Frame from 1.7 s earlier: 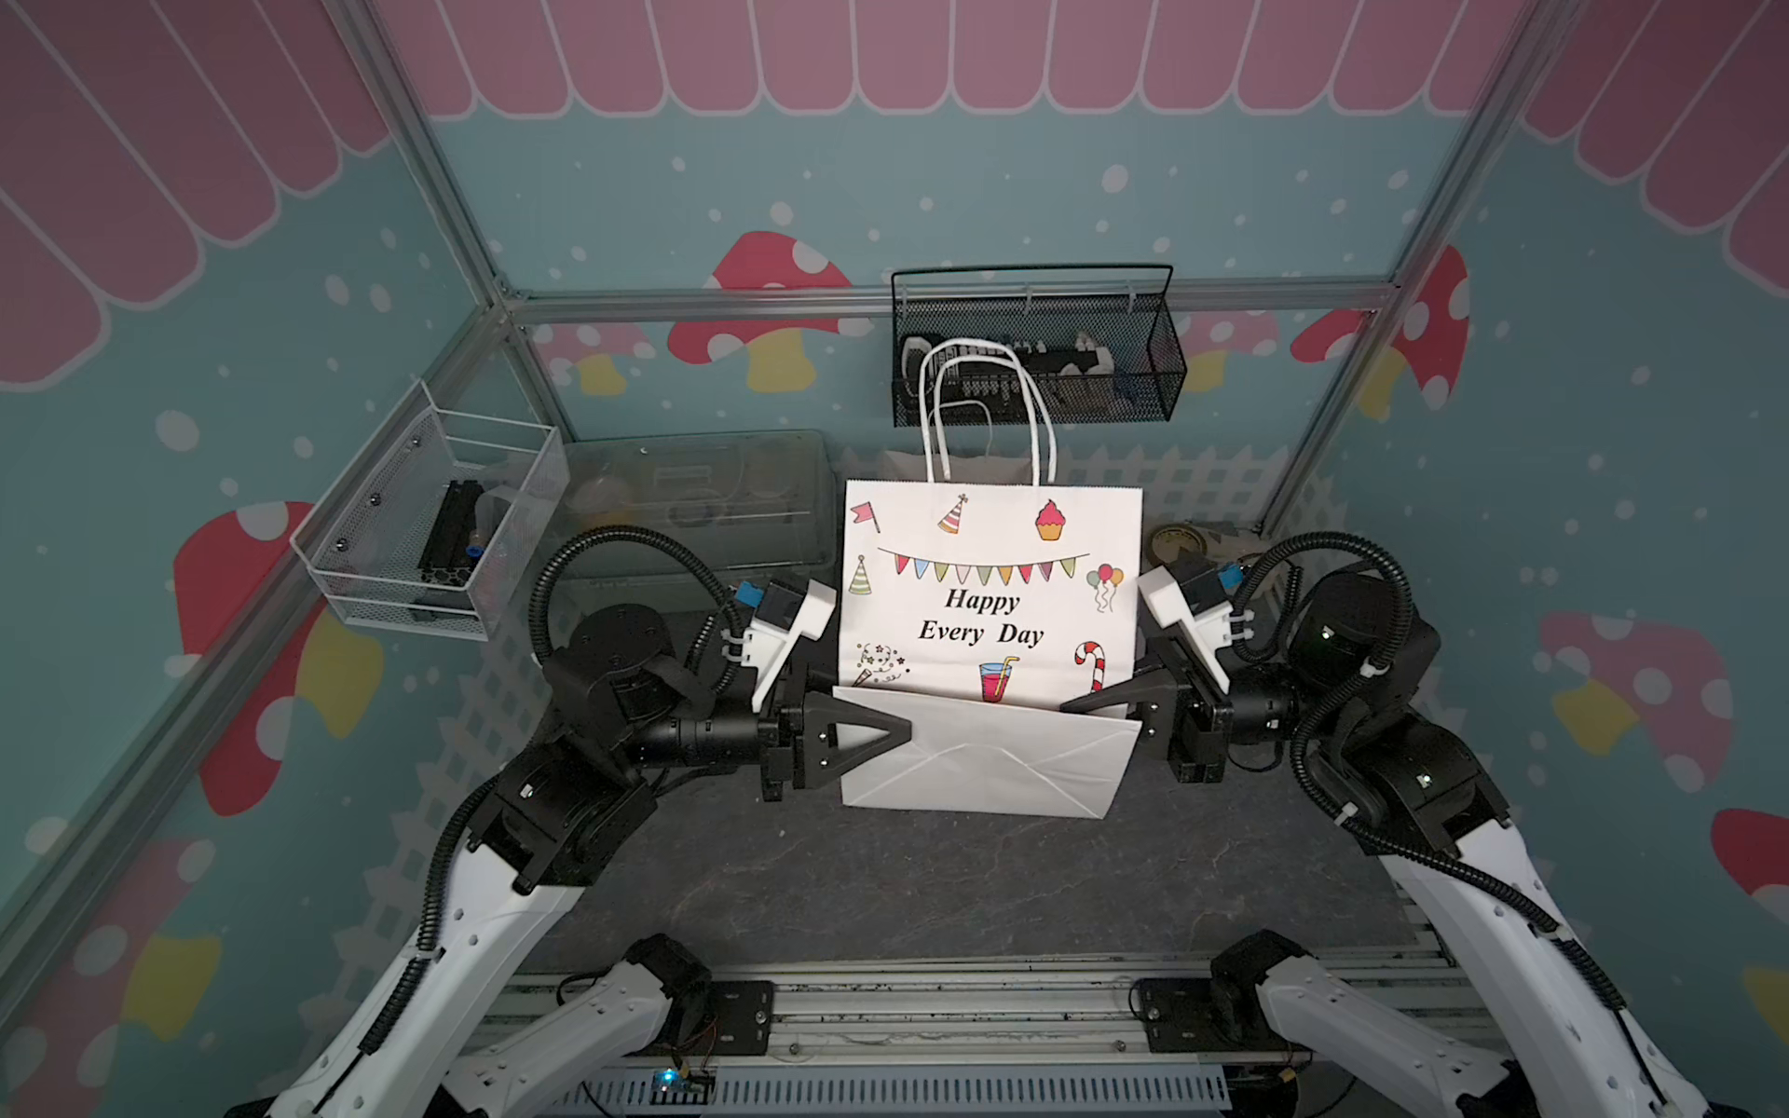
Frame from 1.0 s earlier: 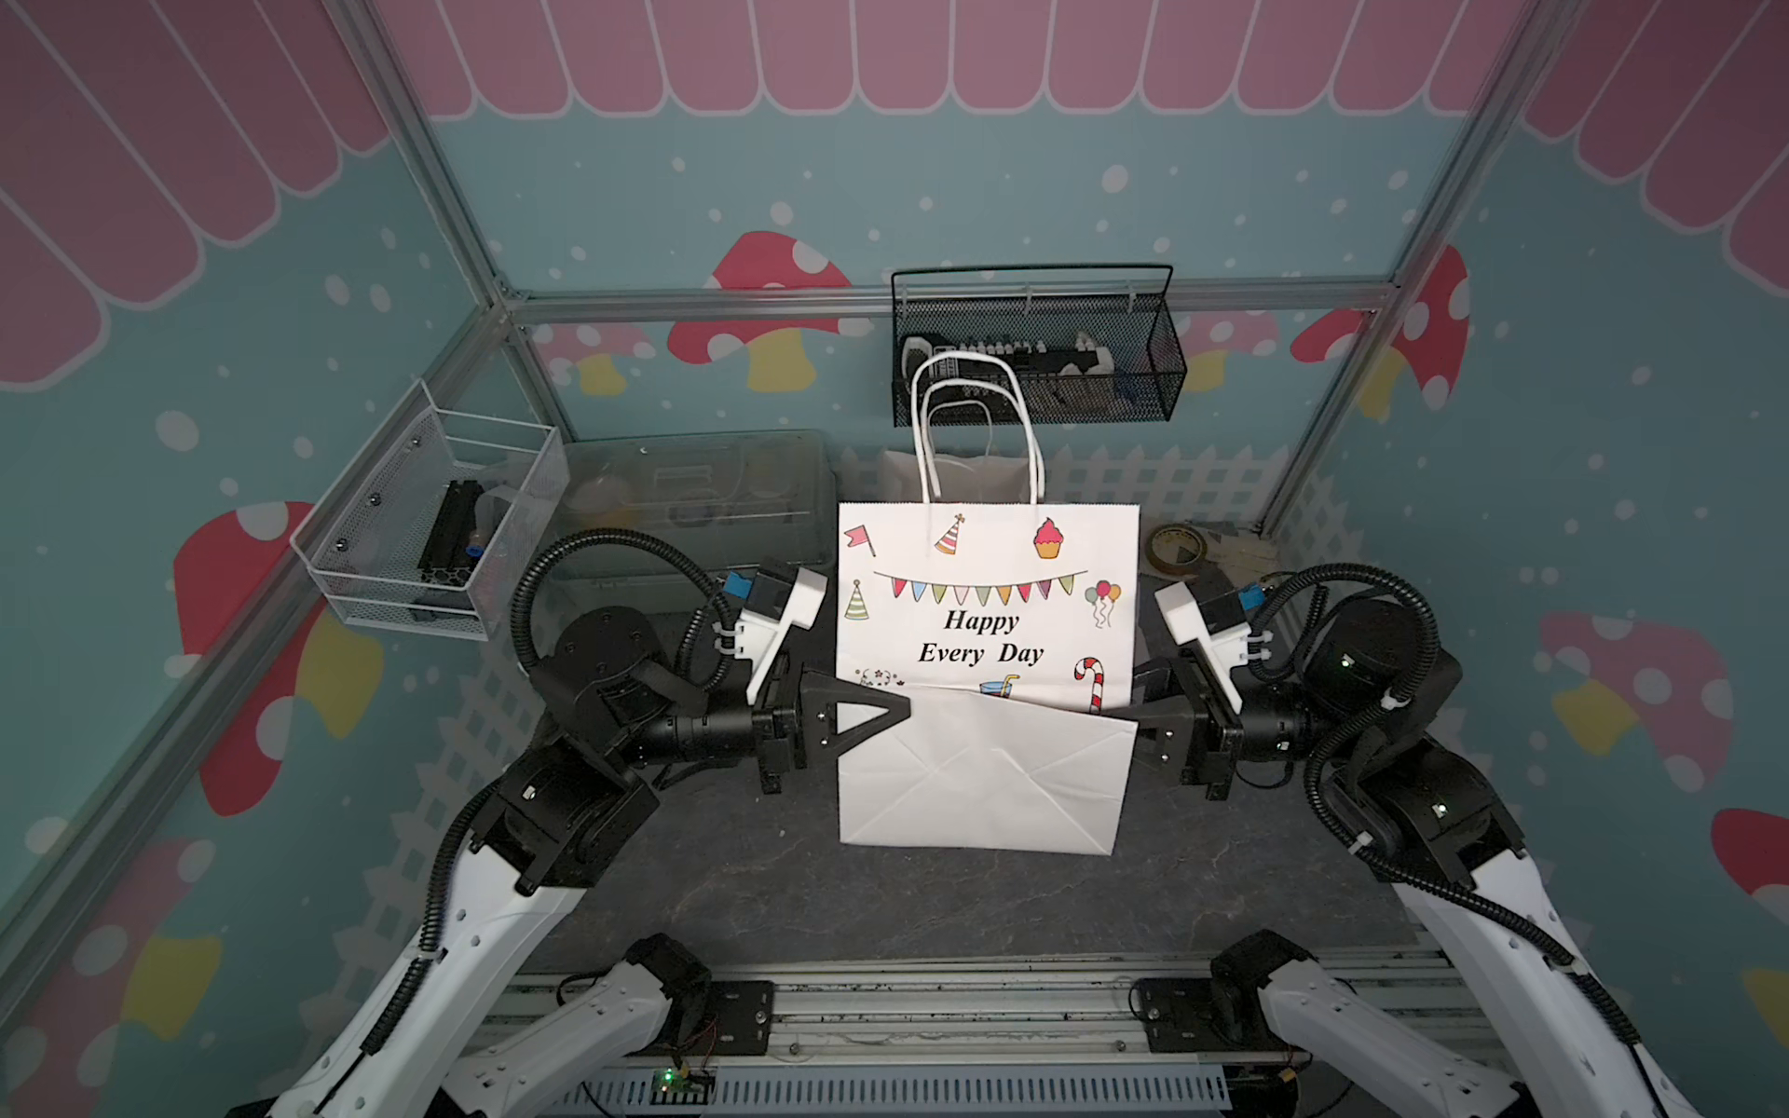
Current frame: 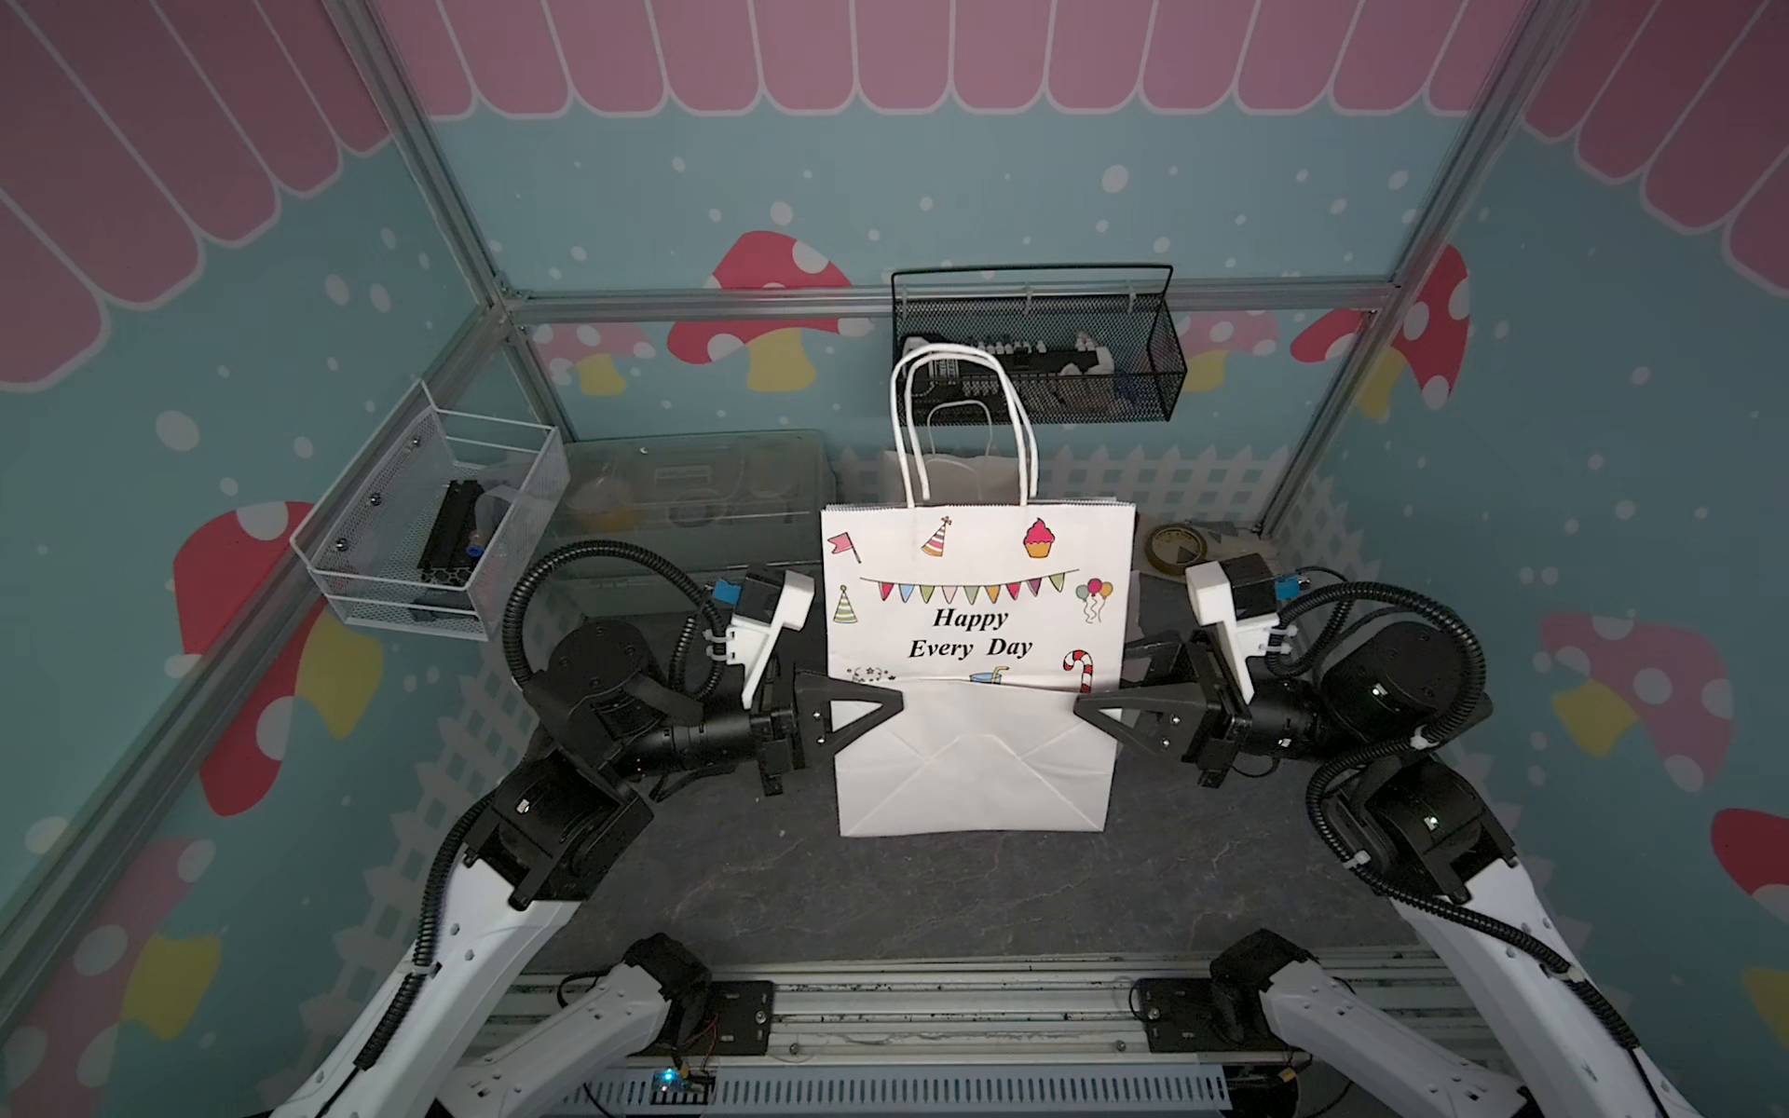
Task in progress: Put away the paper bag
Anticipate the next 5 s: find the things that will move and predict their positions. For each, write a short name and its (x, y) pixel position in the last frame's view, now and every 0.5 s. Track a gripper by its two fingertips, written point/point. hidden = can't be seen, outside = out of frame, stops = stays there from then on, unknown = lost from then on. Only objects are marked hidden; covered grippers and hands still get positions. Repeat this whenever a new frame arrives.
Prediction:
white printed paper gift bag: (976, 660) (976, 655) (964, 667) (964, 686) (964, 688) (958, 708) (950, 709) (921, 714) (774, 765) (741, 780) (722, 785)
robot's left gripper: (899, 698)/(899, 700) (898, 685)/(903, 706) (907, 688)/(907, 690) (909, 703)/(910, 705) (904, 695)/(911, 720) (913, 717)/(915, 722) (887, 706)/(905, 732) (778, 686)/(827, 710) (658, 702)/(719, 706) (631, 721)/(689, 720) (615, 714)/(672, 713)
robot's right gripper: (1076, 702)/(1070, 666) (1059, 682)/(1059, 680) (1046, 693)/(1046, 690) (1023, 694)/(1022, 672) (1020, 695)/(1020, 692) (1013, 707)/(1013, 700) (1007, 715)/(1007, 713) (989, 713)/(990, 712) (893, 701)/(894, 700) (822, 714)/(823, 713) (803, 730)/(805, 729)

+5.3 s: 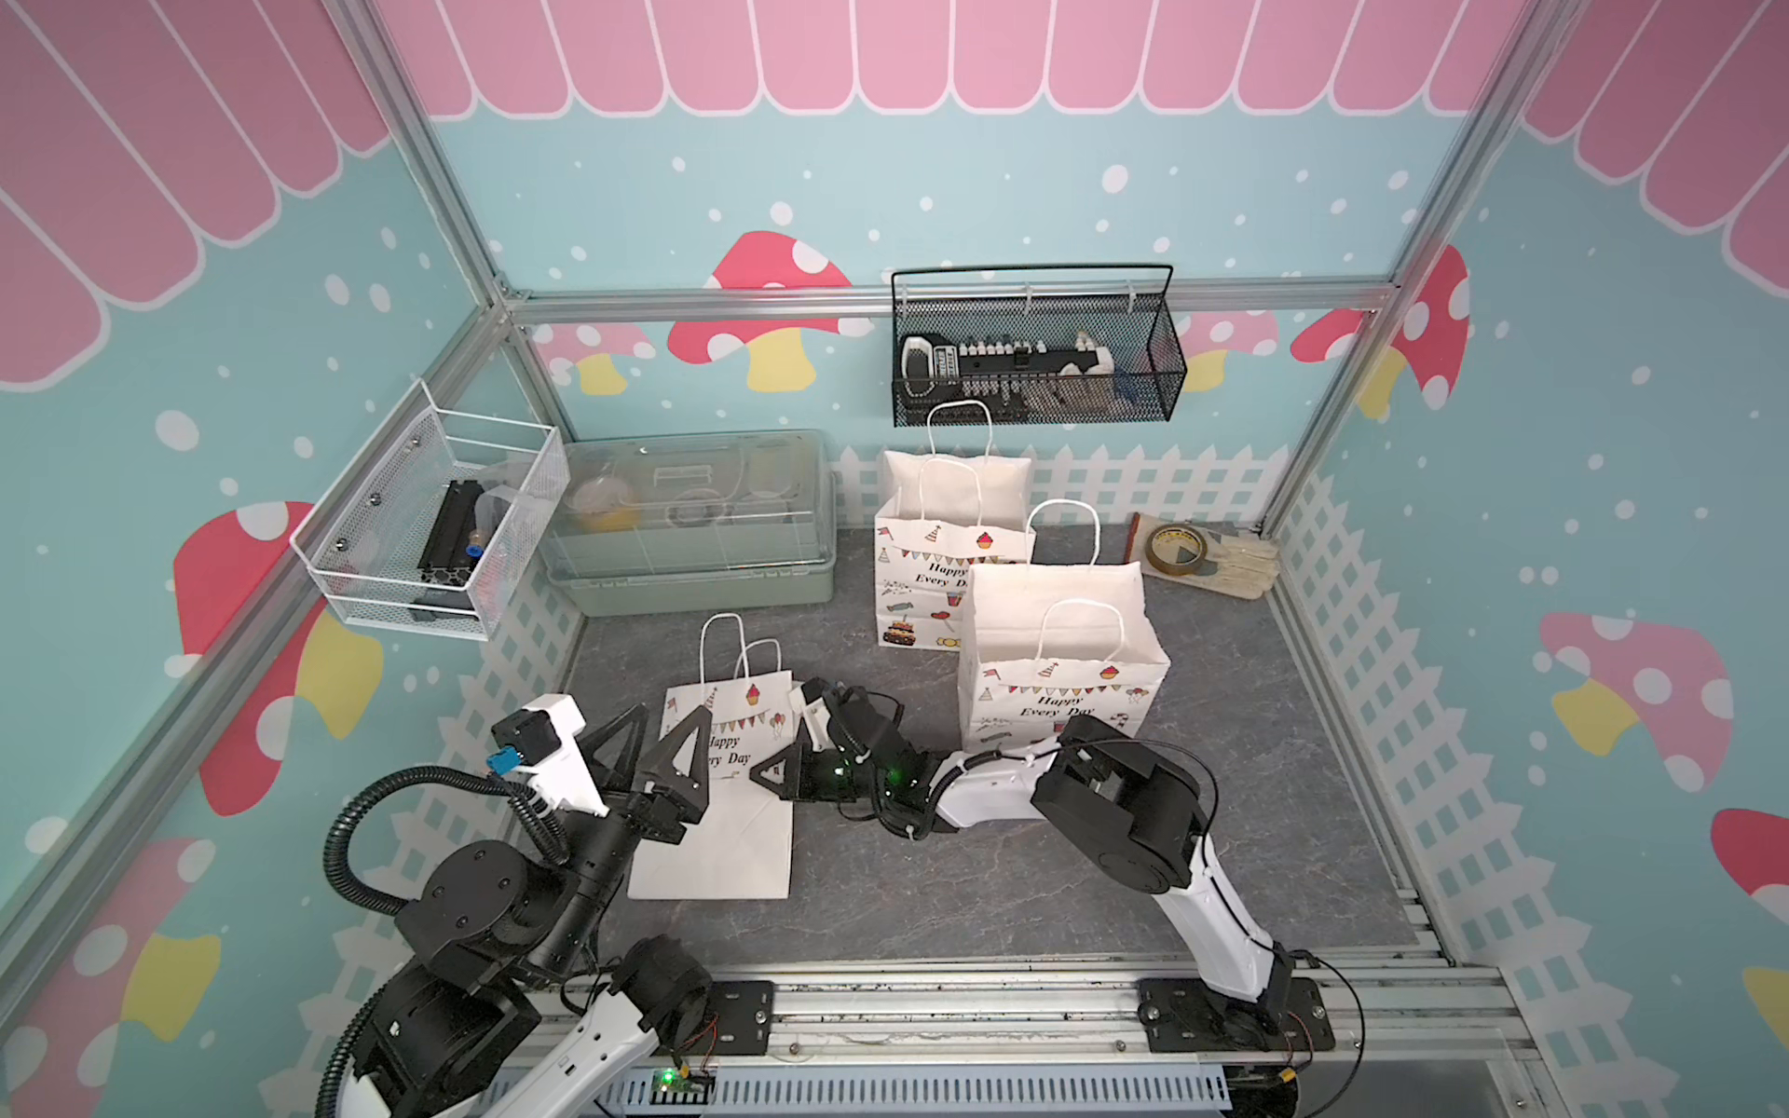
robot's left gripper: (644, 704)/(703, 705) (641, 707)/(700, 709) (646, 707)/(705, 711) (652, 705)/(714, 708) (670, 707)/(732, 708) stops
robot's right gripper: (787, 737)/(789, 737) (772, 767)/(774, 767) (750, 770)/(751, 771) (744, 783)/(760, 786) (777, 796)/(784, 796) (771, 789)/(773, 790) (760, 782)/(769, 782) (780, 790)/(795, 788) (797, 783)/(804, 781) (787, 776)/(791, 775) (774, 773)/(776, 772)

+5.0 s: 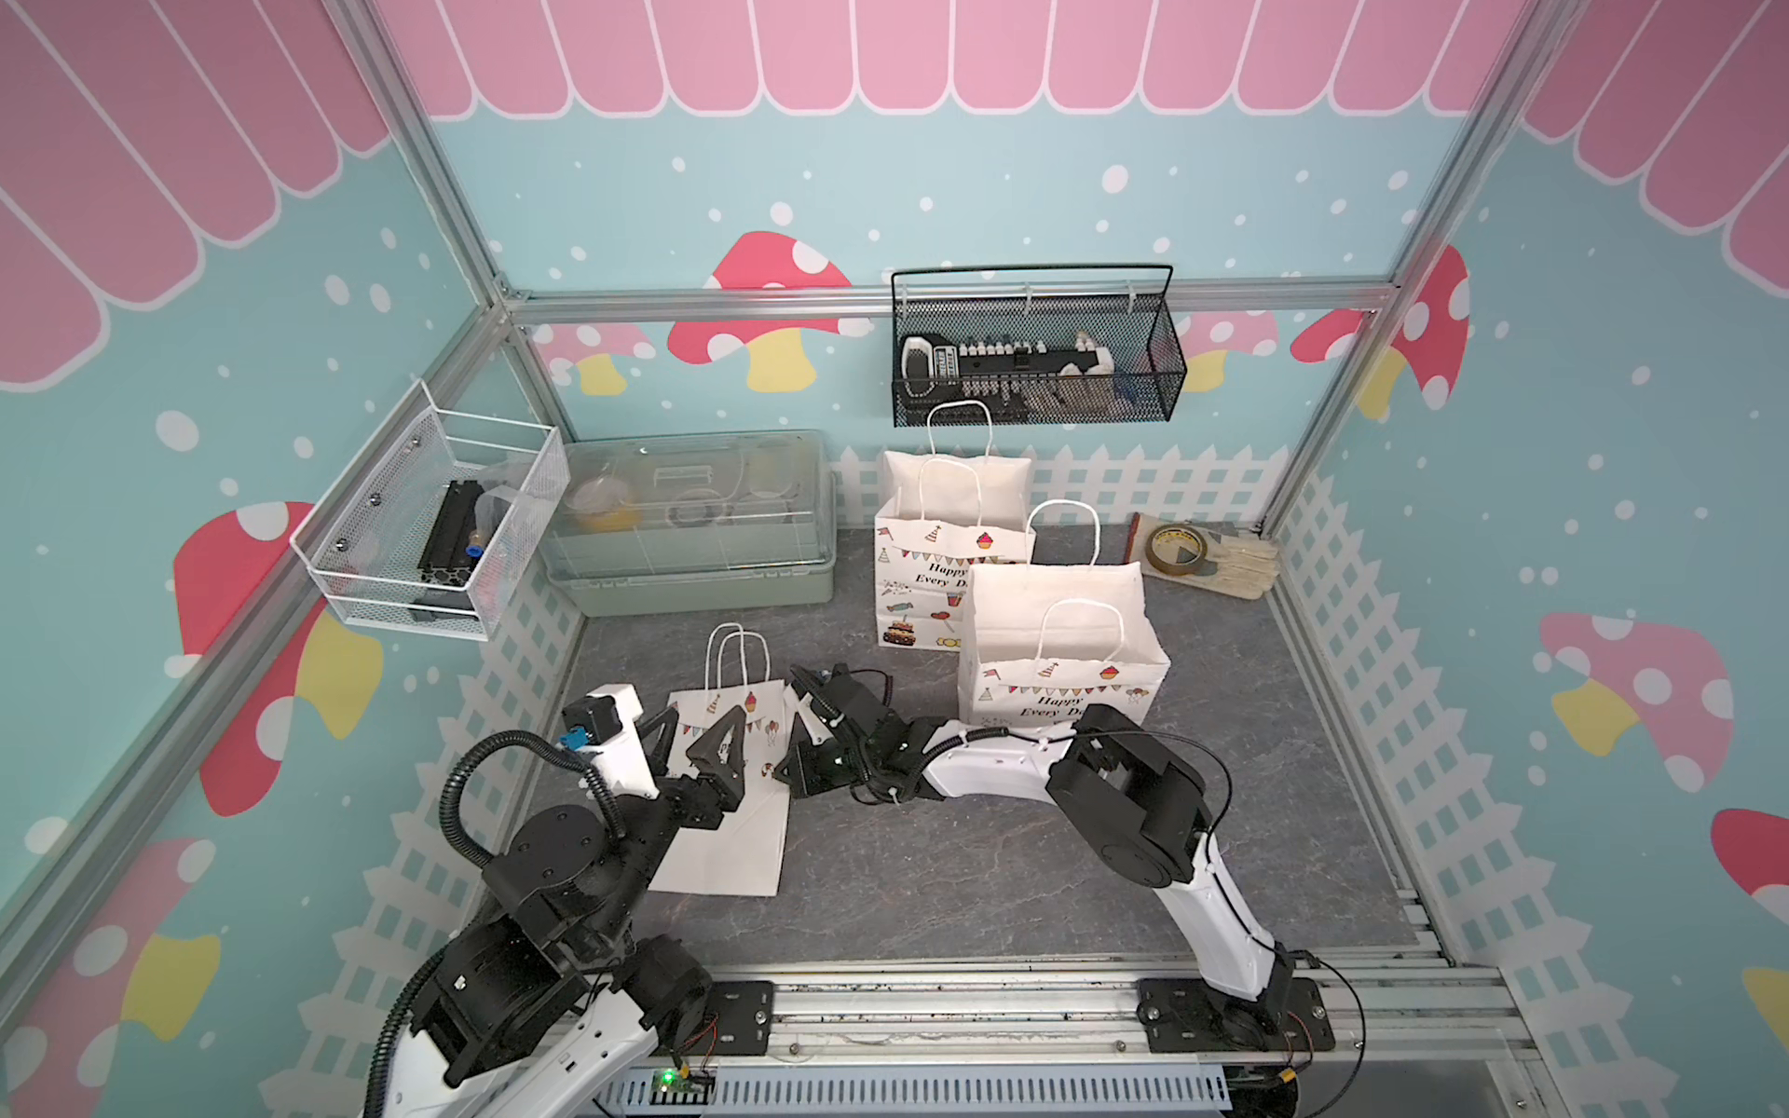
robot's left gripper: (677, 710)/(740, 711) (678, 710)/(740, 710) (678, 710)/(740, 711) (718, 699)/(783, 707) (796, 694)/(857, 713) (830, 698)/(887, 718) (876, 699)/(930, 720) (963, 675)/(1012, 707) (992, 674)/(1037, 708) (956, 667)/(1007, 700) (902, 682)/(957, 712)
robot's right gripper: (774, 773)/(776, 772) (765, 780)/(793, 772) (781, 760)/(825, 739) (851, 757)/(888, 707) (1026, 761)/(1081, 706) (1107, 726)/(1177, 699) (1105, 716)/(1170, 697) (1081, 707)/(1128, 689) (1068, 708)/(1104, 691) (1079, 713)/(1133, 692) (1106, 692)/(1176, 677)

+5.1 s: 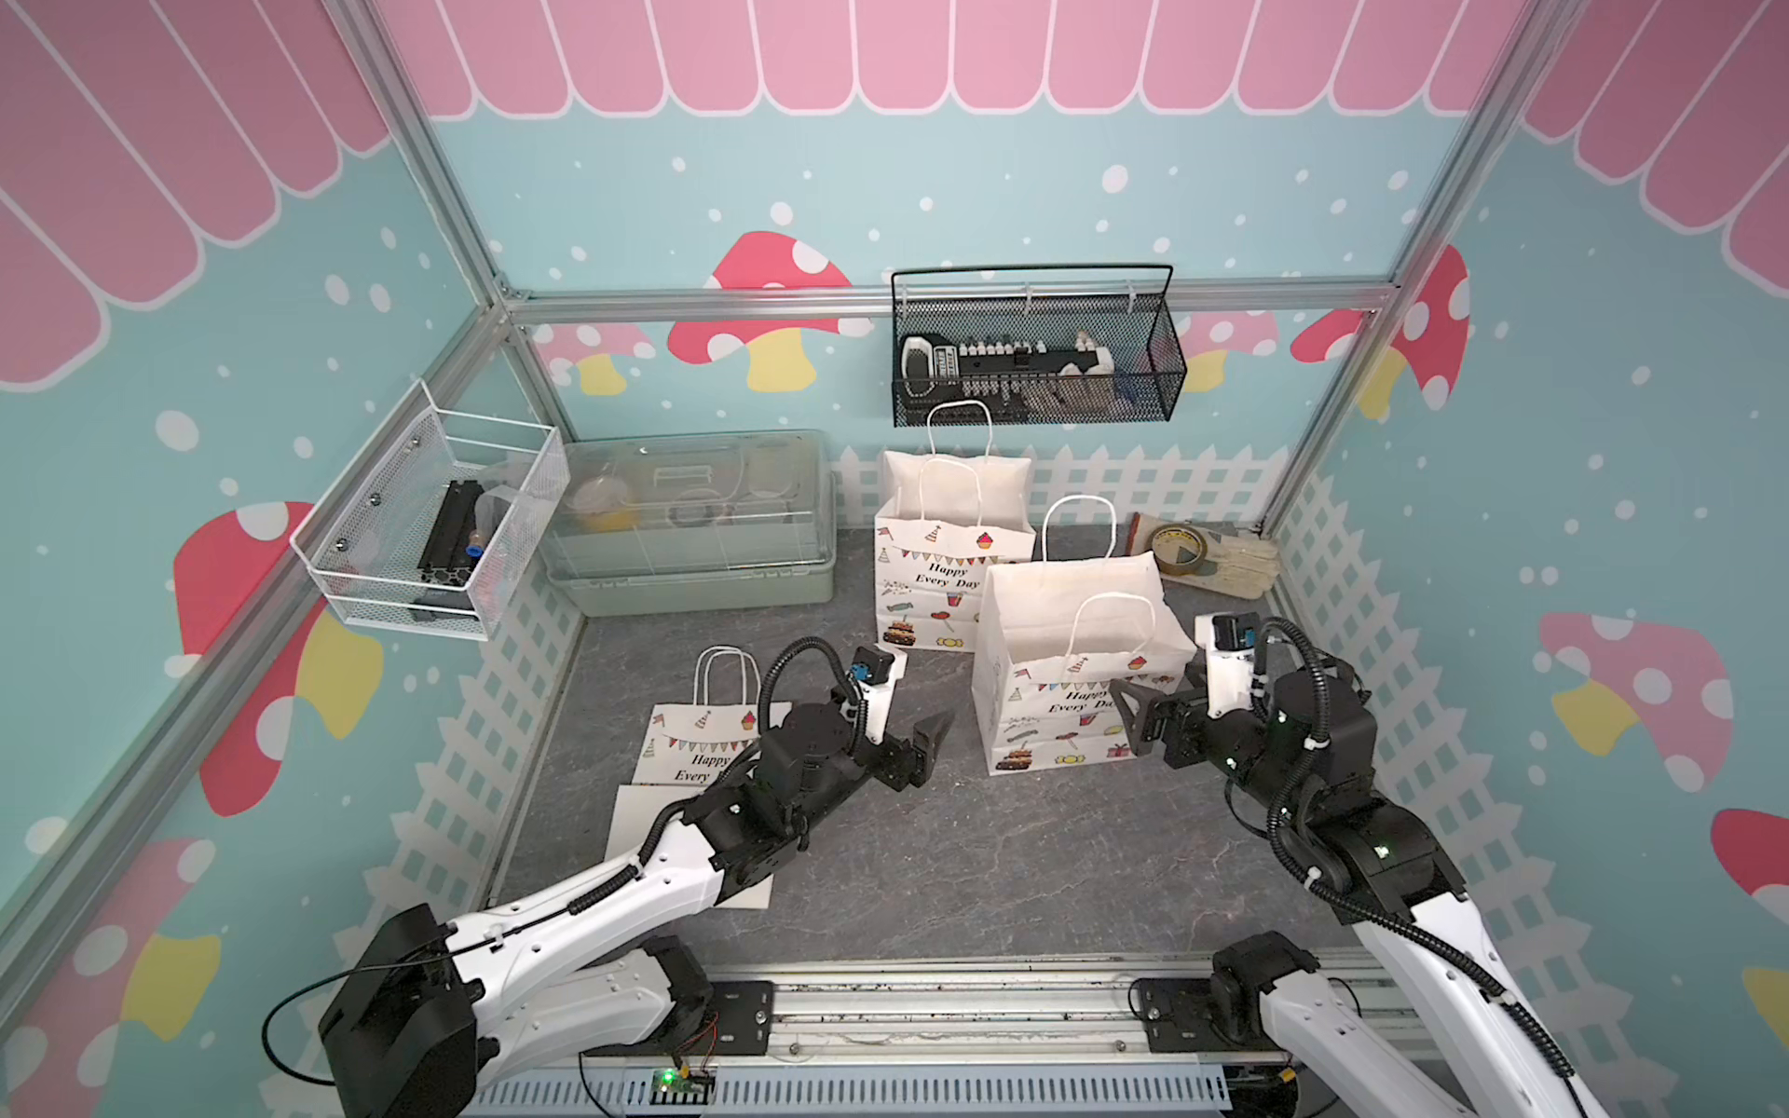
white printed paper gift bag: (1076, 660) (1071, 657) (1040, 657) (1043, 660) (1045, 660) (1040, 662) (1012, 674) (1000, 674) (984, 679) (978, 690) (981, 699)
robot's left gripper: (896, 683)/(951, 712) (883, 681)/(938, 707) (885, 678)/(939, 705) (933, 626)/(985, 655) (967, 641)/(1015, 674) (975, 645)/(1021, 677) (903, 634)/(954, 668) (853, 664)/(901, 693) (880, 691)/(918, 723) (913, 690)/(930, 723) (923, 711)/(928, 726)
robot's right gripper: (1112, 683)/(1182, 669) (1126, 642)/(1176, 641) (1111, 655)/(1140, 651) (1111, 688)/(1149, 681) (1060, 696)/(1094, 682) (1077, 689)/(1093, 683) stops

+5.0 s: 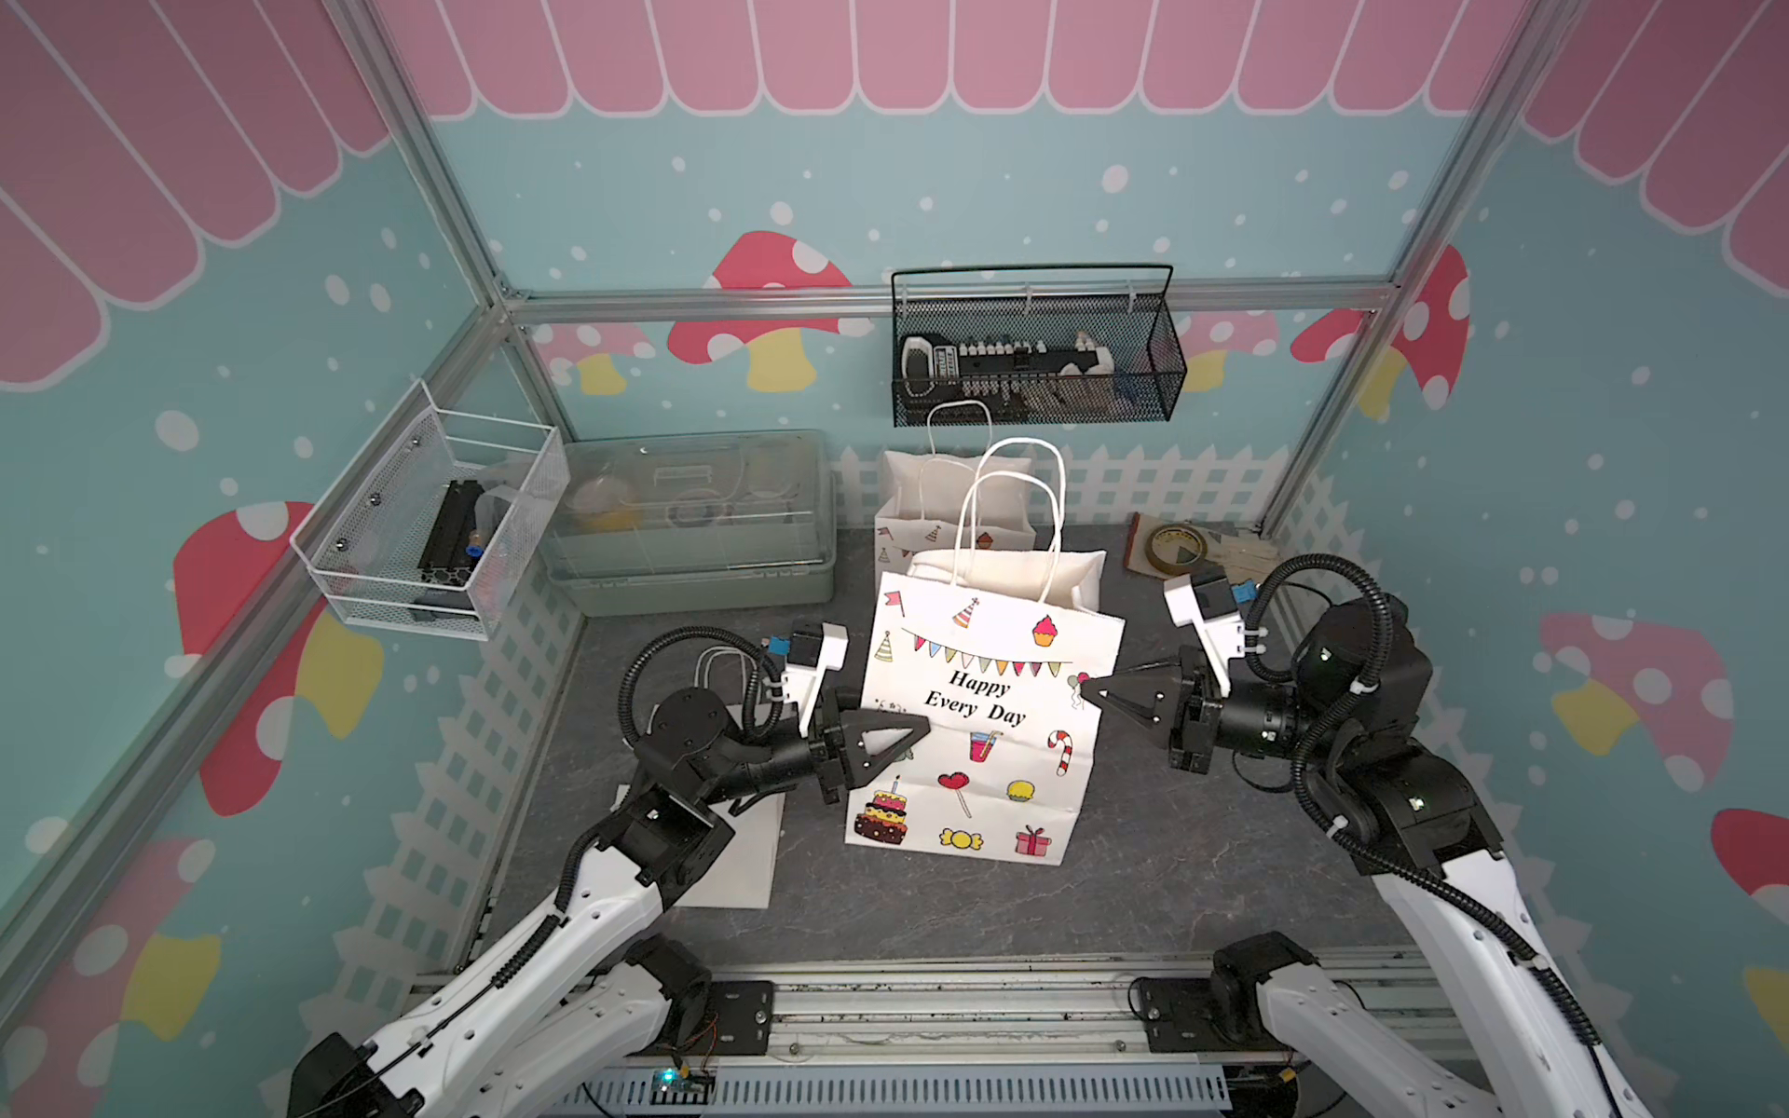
white printed paper gift bag: (981, 699) (969, 691) (957, 683) (948, 672) (956, 661) (967, 651) (972, 664) (974, 677) (976, 678) (971, 690) (968, 700)
robot's left gripper: (923, 711)/(928, 726) (925, 720)/(926, 722) (902, 707)/(902, 708) (872, 669)/(872, 671) (873, 638)/(872, 640) (884, 666)/(883, 668) (889, 668)/(889, 670) (890, 669)/(889, 671) (891, 671)/(890, 672) (897, 679)/(897, 681) (903, 688)/(904, 689)
robot's right gripper: (1082, 687)/(1083, 686) (1085, 687)/(1086, 684) (1102, 691)/(1131, 653) (1080, 720)/(1120, 694) (1073, 738)/(1088, 692) (1076, 735)/(1083, 683) (1078, 724)/(1089, 669) (1078, 695)/(1098, 639) (1075, 672)/(1097, 619) (1094, 684)/(1110, 626) (1098, 686)/(1104, 630)

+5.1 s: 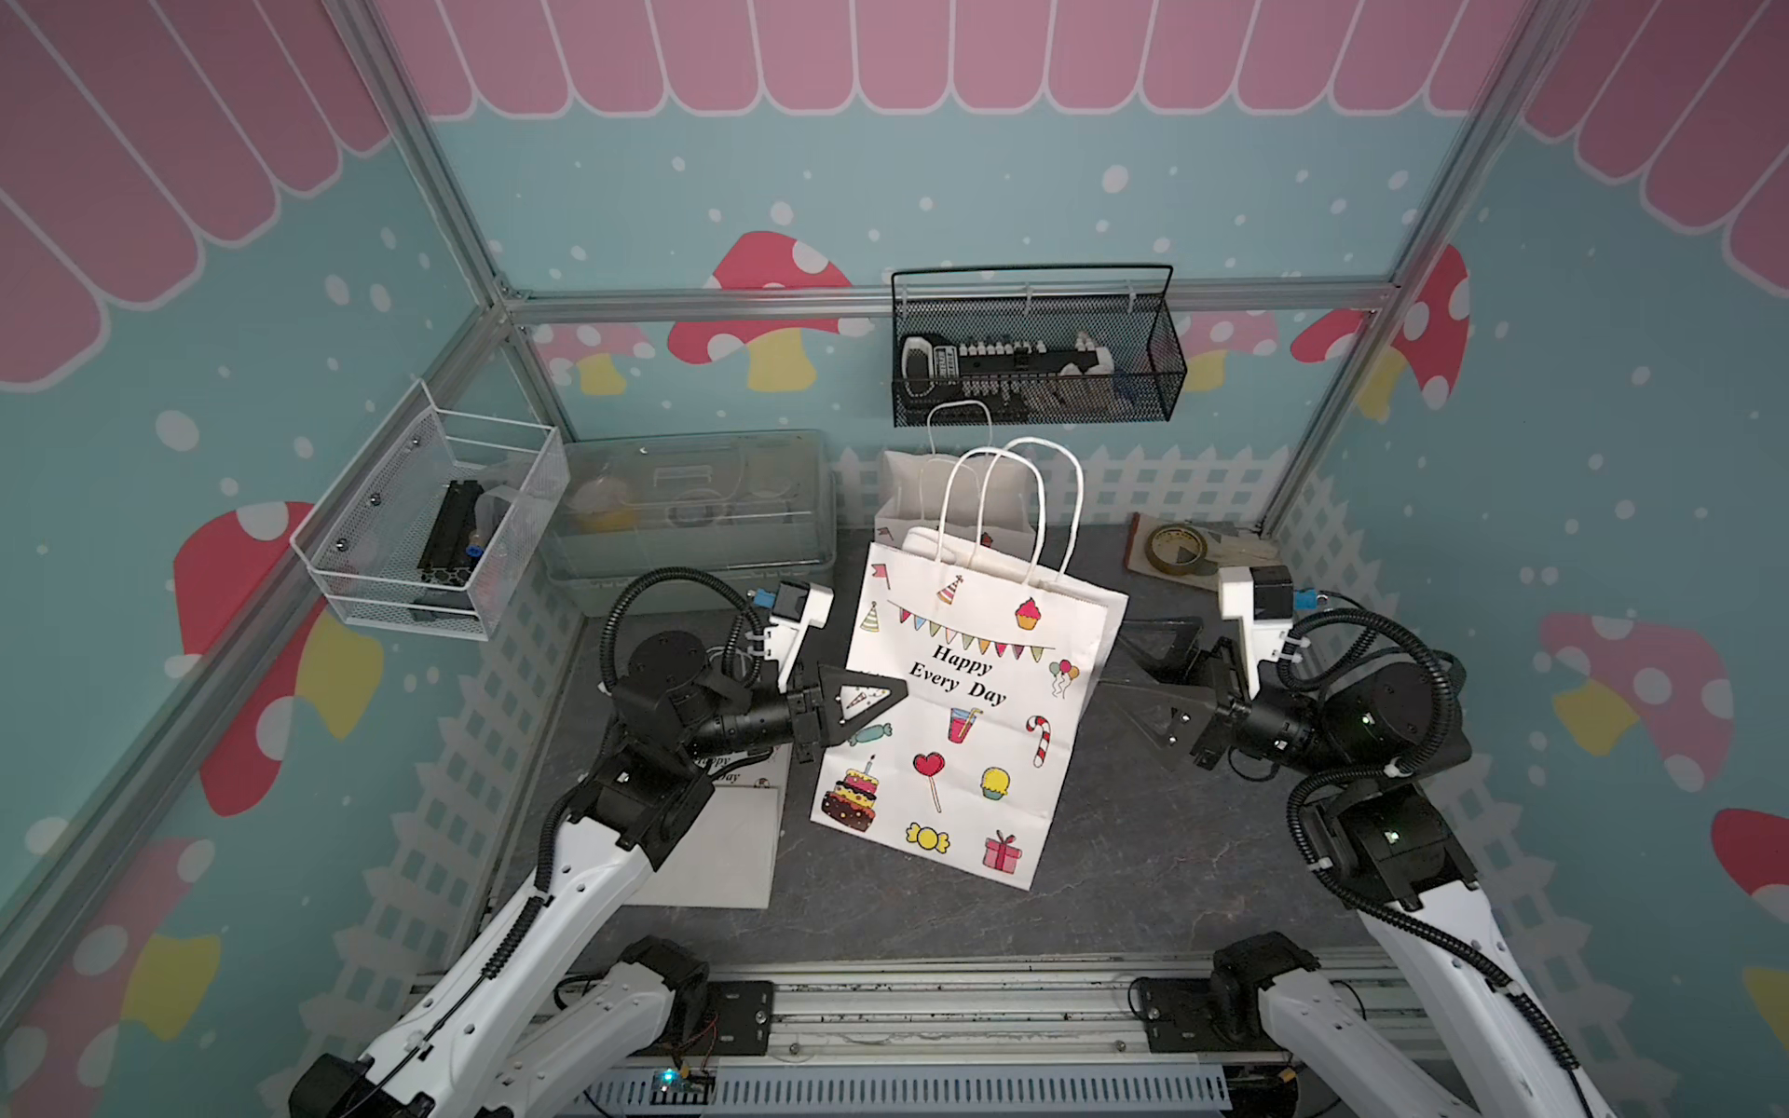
robot's left gripper: (904, 688)/(904, 689) (905, 683)/(906, 684) (909, 684)/(910, 684) (911, 685)/(912, 686) (905, 686)/(907, 688) (853, 687)/(864, 703) (832, 698)/(845, 713) (865, 707)/(879, 733) (922, 735)/(931, 771) (932, 745)/(938, 770) (894, 702)/(904, 753)
robot's right gripper: (1098, 684)/(1102, 630) (1084, 664)/(1088, 633) (1053, 665)/(1060, 639) (1024, 661)/(1030, 642) (1020, 642)/(1021, 641) (1021, 667)/(1022, 665) (1038, 632)/(1037, 630) (1045, 608)/(1044, 606) (1049, 616)/(1048, 614) stops

